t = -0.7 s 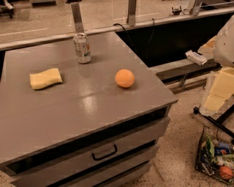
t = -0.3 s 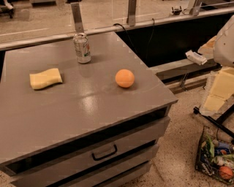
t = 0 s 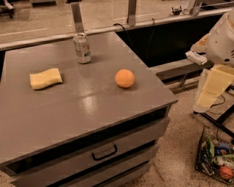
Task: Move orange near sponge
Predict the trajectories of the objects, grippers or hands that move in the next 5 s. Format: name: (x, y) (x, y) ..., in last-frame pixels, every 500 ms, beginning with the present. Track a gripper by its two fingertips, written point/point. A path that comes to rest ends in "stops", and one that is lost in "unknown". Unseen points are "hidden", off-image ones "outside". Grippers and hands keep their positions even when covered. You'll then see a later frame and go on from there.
orange: (125, 79) (125, 79) (125, 79) (125, 79) (125, 79) (125, 78) (125, 77) (125, 77) (125, 77) (118, 68) (105, 65)
robot gripper: (199, 110)/(192, 49) (175, 96)/(170, 44) (155, 87)/(153, 41) (139, 83)/(139, 42) (125, 87)/(125, 49) (121, 86)/(121, 60) (118, 86)/(116, 70) (118, 86)/(116, 71) (118, 86)/(116, 71) (112, 76)/(110, 61) (99, 72)/(96, 58)

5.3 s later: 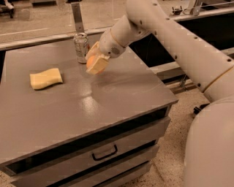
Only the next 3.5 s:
orange: (96, 65) (88, 68) (81, 72) (77, 73) (72, 74) (69, 76) stops
robot gripper: (90, 72)/(87, 58) (82, 75)/(79, 61) (74, 79)/(71, 65) (70, 80)/(67, 66) (66, 82)/(62, 68) (64, 85)/(59, 68) (68, 89)/(61, 60) (72, 92)/(63, 52)

